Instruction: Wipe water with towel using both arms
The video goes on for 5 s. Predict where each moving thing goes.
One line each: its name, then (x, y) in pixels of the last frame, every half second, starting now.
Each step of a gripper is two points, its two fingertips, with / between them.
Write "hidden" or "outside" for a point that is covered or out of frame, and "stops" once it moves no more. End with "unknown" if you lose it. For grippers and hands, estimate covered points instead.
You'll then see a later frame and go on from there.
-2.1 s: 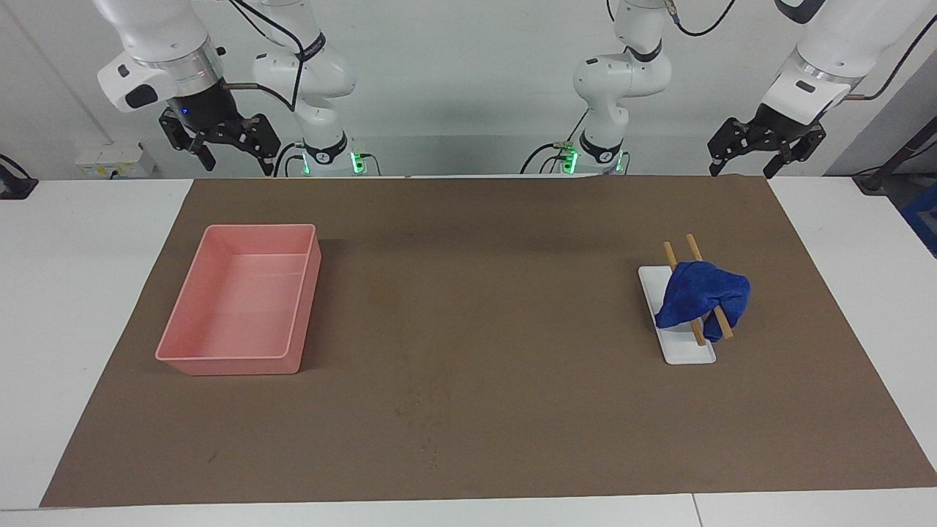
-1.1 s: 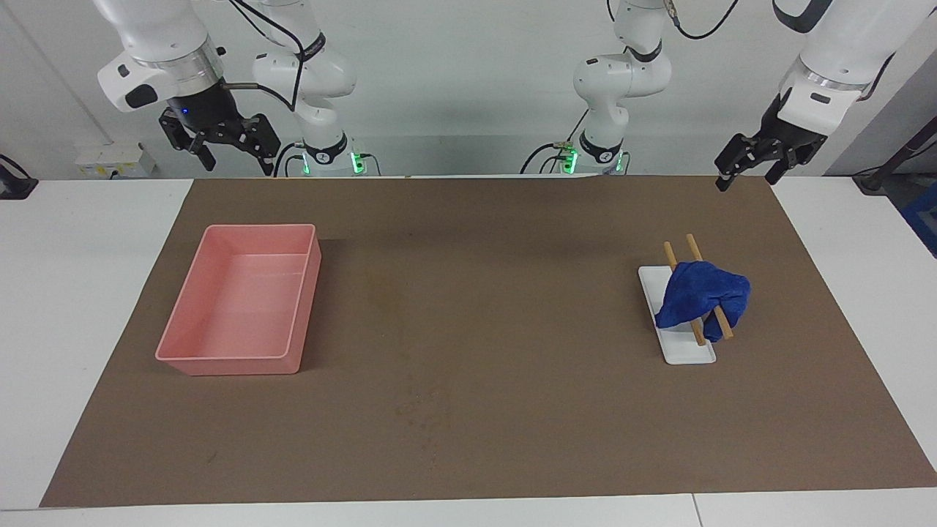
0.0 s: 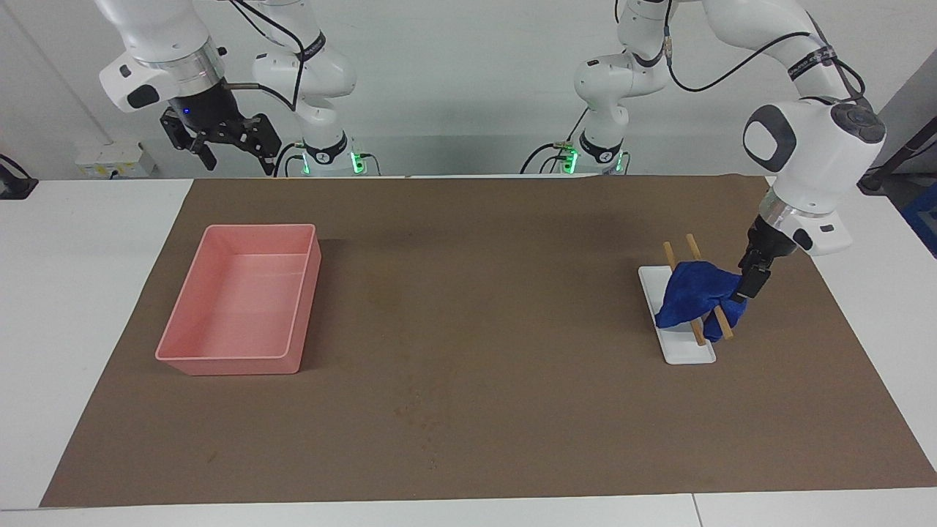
blue towel: (701, 296) (700, 296) (705, 294) (688, 280) (658, 263) (610, 246) (566, 226) (527, 207) (506, 186) (497, 198) (504, 203)
robot's left gripper: (740, 300)/(746, 270) (732, 308)/(737, 283) (737, 297)/(739, 290) (738, 285)/(741, 280) (688, 265)/(689, 261) (635, 245)/(636, 241) (588, 228)/(588, 224) (546, 210)/(547, 206) (527, 186)/(529, 182) (500, 195)/(502, 191) (506, 196)/(508, 192)
robot's right gripper: (215, 166)/(269, 170) (216, 166)/(270, 170) (216, 166)/(270, 170) (216, 166)/(270, 170) (223, 165)/(277, 169) (254, 164)/(305, 163) (328, 145)/(370, 151) (423, 133)/(453, 148) (458, 175)/(476, 201) (495, 195)/(508, 229) (507, 203)/(518, 230)

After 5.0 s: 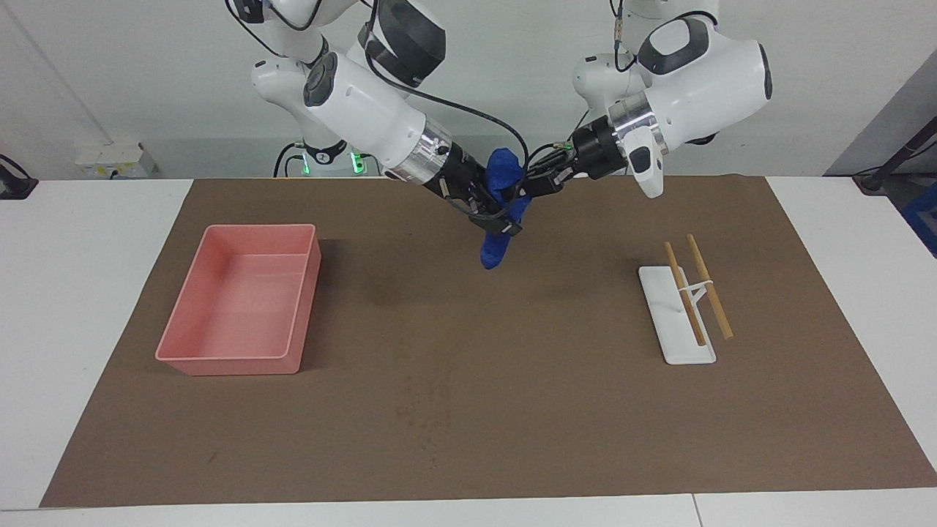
blue towel: (504, 203) (505, 201) (501, 202) (483, 211) (433, 230) (399, 251) (366, 258) (361, 259) (365, 264) stops
robot's left gripper: (506, 196)/(507, 192) (509, 191)/(511, 187) (515, 187)/(522, 176) (559, 221)/(575, 202) (665, 249)/(683, 236) (701, 247)/(739, 240) (693, 214)/(741, 212) (688, 193)/(738, 196) stops
robot's right gripper: (507, 203)/(517, 231) (515, 213)/(517, 219) (508, 214)/(510, 219) (490, 221)/(494, 224) (432, 232)/(438, 233) (398, 246)/(404, 246) (361, 250)/(367, 248) (358, 252)/(363, 250) (361, 259)/(366, 256) stops

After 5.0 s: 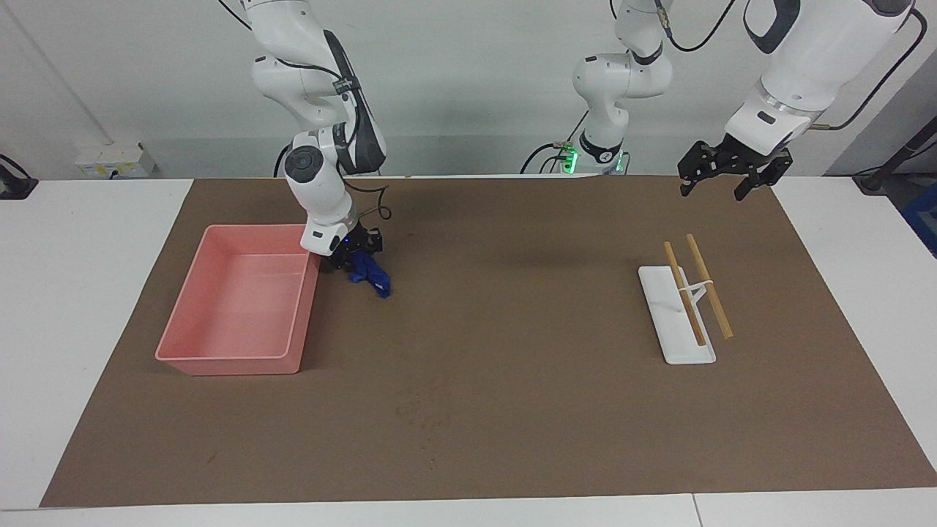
blue towel: (367, 269) (374, 279) (380, 287) (382, 290) (384, 290) (368, 250) (313, 239) (241, 270) (234, 296) (249, 305) (249, 305)
robot's right gripper: (362, 266)/(367, 264) (369, 275)/(374, 273) (376, 282)/(381, 280) (379, 288)/(384, 286) (383, 288)/(388, 286) (369, 235)/(375, 232) (311, 229)/(318, 227) (242, 261)/(249, 261) (225, 300)/(235, 300) (211, 283)/(250, 282) (206, 219)/(255, 224)

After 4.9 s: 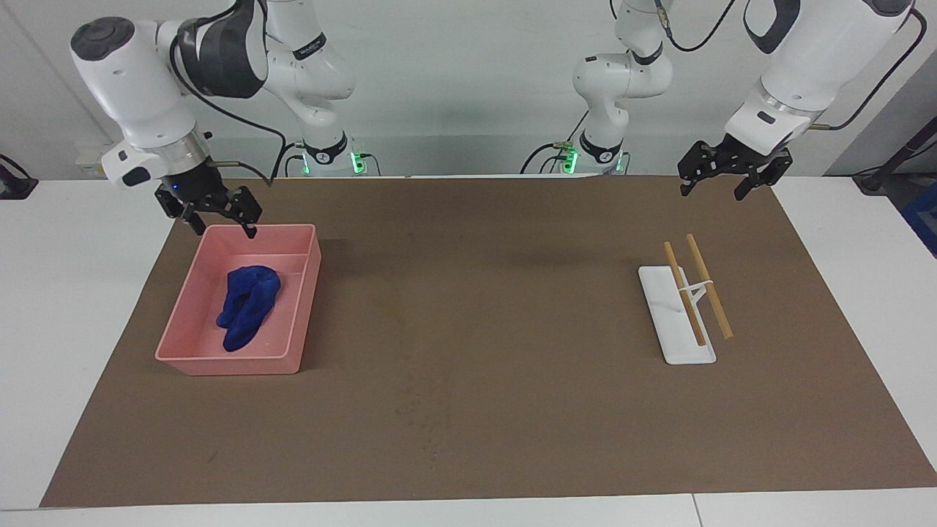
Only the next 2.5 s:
robot's right gripper: (204, 232)/(252, 235) (231, 175)/(285, 179) (205, 179)/(257, 187) (215, 190)/(266, 197) stops

